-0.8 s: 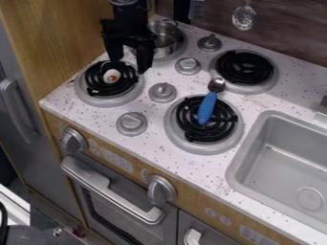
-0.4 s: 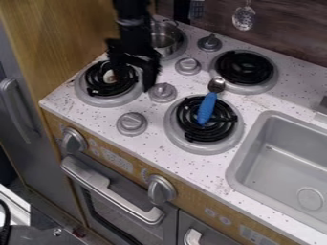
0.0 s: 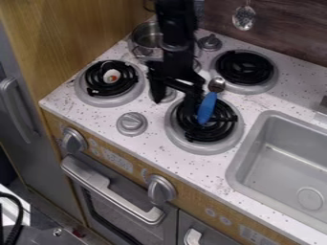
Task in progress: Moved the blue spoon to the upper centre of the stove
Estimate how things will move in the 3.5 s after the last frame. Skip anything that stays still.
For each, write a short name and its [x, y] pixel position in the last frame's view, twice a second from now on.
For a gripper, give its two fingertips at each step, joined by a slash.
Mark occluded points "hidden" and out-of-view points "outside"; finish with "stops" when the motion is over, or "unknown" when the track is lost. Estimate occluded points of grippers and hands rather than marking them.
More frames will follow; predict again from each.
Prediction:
blue-handled spoon: [210, 101] [210, 101] [210, 101] [208, 94] [206, 74] [201, 64] [197, 69] [198, 69]
black robot gripper: [157, 103]/[189, 116] [175, 107]/[205, 117] [193, 110]/[221, 118] [196, 100]/[213, 105] [195, 80]/[210, 86] [189, 70]/[204, 76] [182, 76]/[200, 83] [175, 74]/[201, 84]

